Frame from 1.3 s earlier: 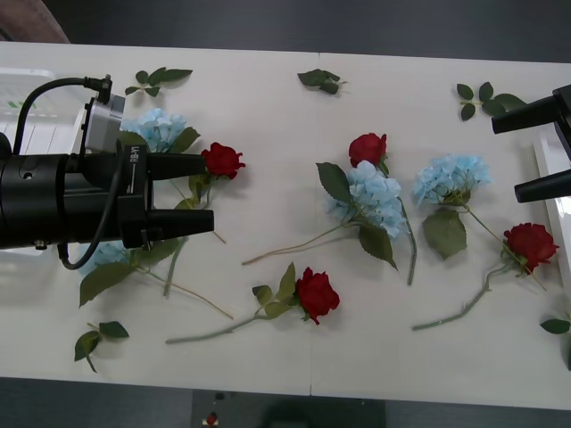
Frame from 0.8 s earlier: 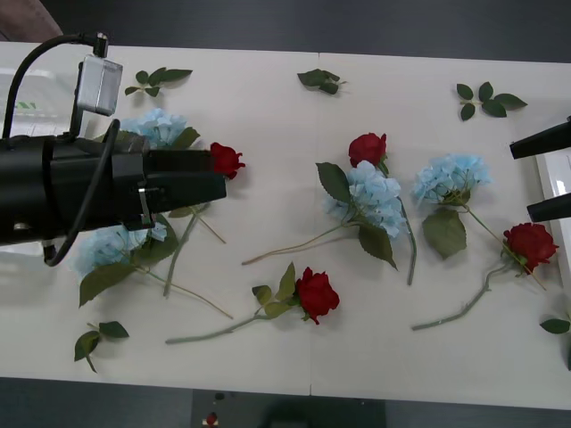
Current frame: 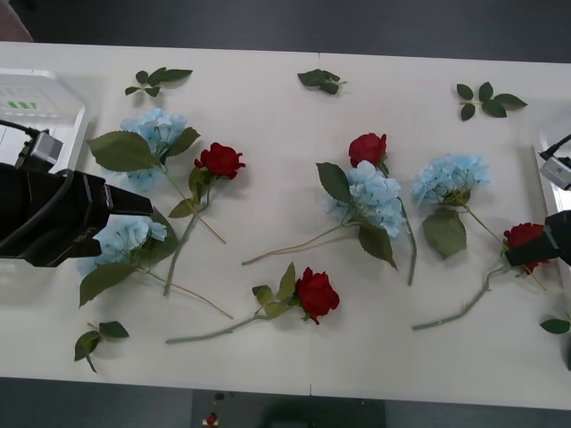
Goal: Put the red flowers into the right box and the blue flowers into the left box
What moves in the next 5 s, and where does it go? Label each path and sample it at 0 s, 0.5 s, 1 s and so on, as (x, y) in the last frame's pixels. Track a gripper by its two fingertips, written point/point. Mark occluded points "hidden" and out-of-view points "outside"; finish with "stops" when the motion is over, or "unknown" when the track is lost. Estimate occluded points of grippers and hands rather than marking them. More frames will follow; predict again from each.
blue hydrangea: (130, 258) (130, 258) (130, 258) (130, 258) (130, 258) (130, 258) (120, 241) (103, 214) (60, 165) (8, 108) (2, 112)
blue hydrangea: (457, 205) (457, 205) (457, 205) (457, 205) (457, 205) (457, 205) (457, 204) (456, 203) (452, 189) (445, 169) (454, 202)
red rose: (510, 264) (510, 264) (510, 264) (510, 264) (510, 264) (510, 264) (508, 260) (503, 255) (517, 223) (545, 181) (561, 238)
red rose with leaves: (281, 303) (281, 303) (281, 303) (281, 303) (281, 303) (281, 303) (281, 307) (282, 314) stops
left gripper: (152, 207)/(100, 248) (158, 218)/(106, 259) (164, 228)/(112, 270) (170, 239)/(118, 282) (168, 249)/(127, 283) (167, 260)/(136, 285) (148, 252)/(127, 268) (117, 231)/(108, 239) (61, 184)/(57, 189) (2, 132)/(0, 137) outside
right gripper: (513, 250)/(506, 259) (510, 247)/(497, 260) (508, 244)/(489, 261) (505, 241)/(480, 261) (506, 254)/(475, 262) (508, 267)/(470, 263) (505, 269)/(475, 264) (500, 262)/(487, 265) (514, 232)/(508, 238) (544, 185)/(539, 191) outside

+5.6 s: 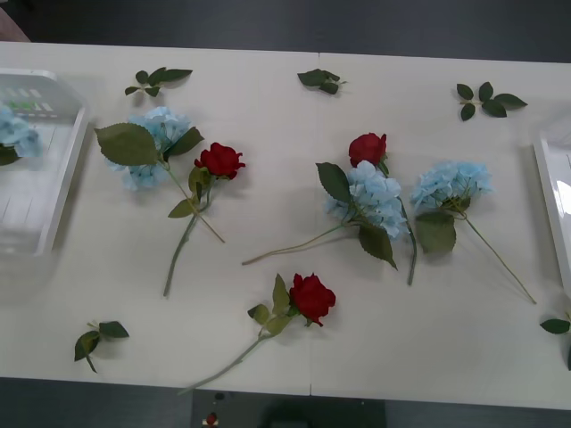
blue hydrangea: (153, 155) (153, 155) (153, 155) (153, 155) (153, 155) (153, 155) (153, 155) (154, 155) (155, 157) (134, 109) (39, 64)
left gripper: outside outside (67, 126)/(39, 135) (137, 142)/(105, 154) (163, 148)/(130, 164) (186, 156)/(150, 174) (183, 169)/(160, 180) (174, 173)/(168, 177) (172, 175)/(167, 177) (149, 138)/(144, 141) (29, 94)/(24, 98)
right gripper: outside outside outside outside outside (566, 191)/(536, 218) (519, 204)/(496, 229) (490, 217)/(470, 241) (480, 230)/(459, 255) (476, 234)/(466, 246) (474, 235)/(469, 242)

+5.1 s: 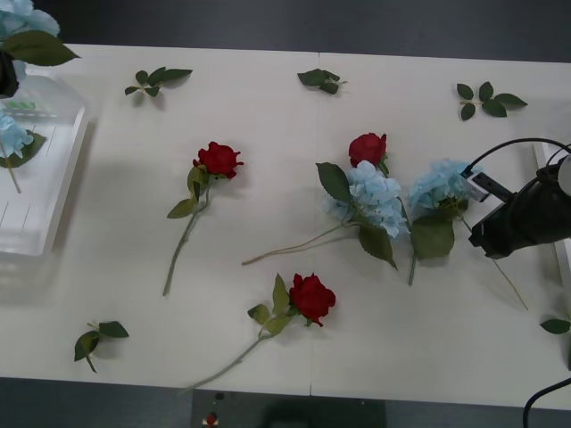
blue hydrangea: (20, 55) (5, 127) (11, 153) (18, 167) stops
blue hydrangea: (451, 212) (476, 162) (444, 132) (380, 89) (318, 62) (299, 53) (291, 47) (283, 41) (284, 38) (280, 32) (178, 21)
left gripper: (5, 86)/(0, 89) outside outside (6, 144)/(0, 150) (84, 95)/(68, 107) (164, 101)/(146, 112) (240, 124)/(222, 131) (316, 148)/(299, 150) (328, 154)/(318, 155) (323, 152)/(319, 152) (229, 115)/(225, 117)
right gripper: (474, 235)/(470, 241) (490, 202)/(488, 205) (451, 182)/(449, 185) (390, 138)/(389, 141) (330, 102)/(329, 105) (311, 86)/(309, 87) (302, 74)/(300, 73) (293, 62)/(290, 59) (291, 62)/(288, 55) (293, 66)/(286, 53) (294, 69)/(287, 54)

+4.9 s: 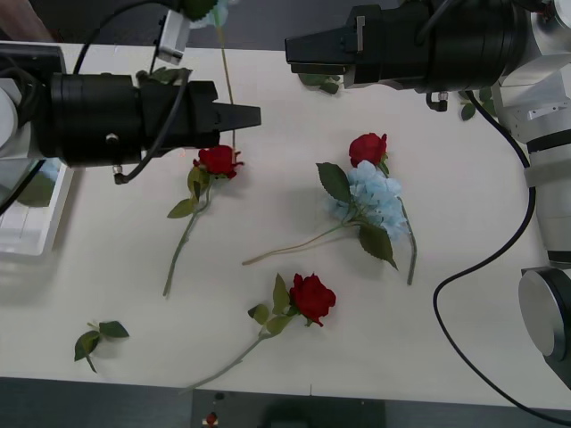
blue hydrangea: (214, 21) (34, 21) hidden hidden hidden hidden hidden hidden hidden hidden hidden
red rose: (382, 183) (382, 183) (382, 183) (382, 183) (382, 183) (382, 183) (382, 183) (382, 183) (389, 180) (405, 168) (480, 135)
left gripper: (260, 116)/(257, 118) (101, 110)/(98, 112) outside outside outside outside (47, 158)/(26, 160) (122, 165)/(95, 160) (184, 178)/(154, 170) (221, 192)/(189, 181) (231, 200)/(197, 187)
right gripper: (292, 67)/(285, 50) (303, 78)/(295, 68) (351, 113)/(338, 112) (398, 148)/(381, 156) (413, 159)/(396, 167) (413, 175)/(395, 183) (407, 182)/(387, 188) (402, 185)/(390, 190) (397, 185)/(391, 189) (406, 174)/(401, 177) (481, 143)/(476, 146)

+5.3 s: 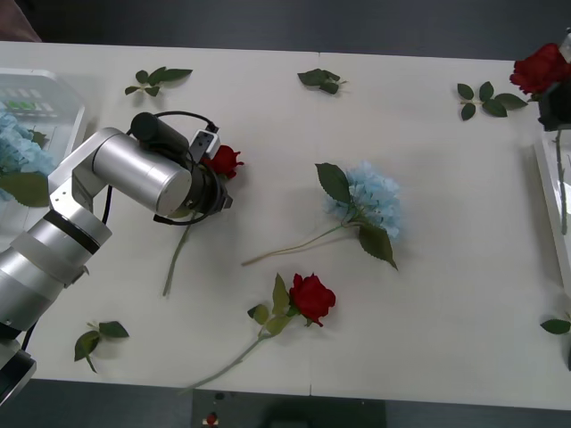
red rose with leaves: (203, 192) (203, 192) (203, 192) (202, 193) (220, 173) (289, 112) (322, 88) (355, 65) (370, 53) stops
left gripper: (230, 203)/(196, 190) (231, 206)/(197, 192) (219, 202)/(203, 194) (211, 198)/(206, 195) (227, 180)/(222, 178) (300, 123)/(294, 120) (332, 89)/(326, 89) (363, 55)/(358, 57) (378, 39)/(373, 42) (377, 37)/(372, 41) (380, 33)/(371, 39)
right gripper: (550, 119)/(544, 122) outside outside outside outside (567, 139)/(558, 136) (519, 131)/(510, 130) (470, 124)/(462, 125) (432, 117)/(425, 118) (406, 112)/(401, 111) (401, 112)/(398, 111)

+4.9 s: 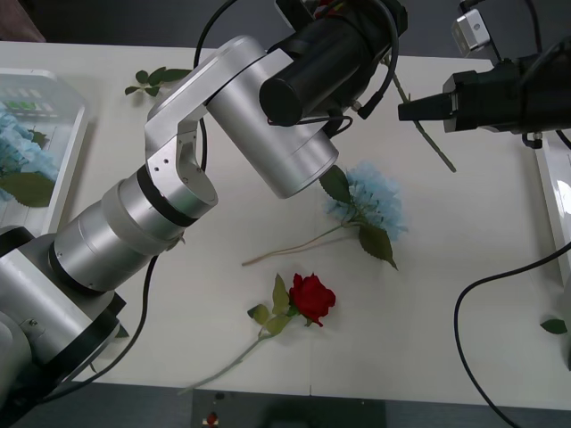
red rose with leaves: (368, 51) (368, 51) (390, 49) (453, 55) (526, 46) hidden hidden hidden hidden hidden hidden
left gripper: (377, 36)/(372, 39) (389, 21)/(368, 37) (362, 3)/(328, 21) (283, 1)/(243, 19) (238, 95)/(191, 92) (205, 189)/(163, 172) (161, 241)/(128, 226) (178, 273)/(152, 247) (236, 290)/(214, 244) (255, 321)/(231, 281) (269, 345)/(244, 310)
right gripper: (401, 112)/(398, 111) (401, 112)/(398, 111) (423, 112)/(420, 111) (487, 113)/(484, 112) outside outside outside outside outside outside outside

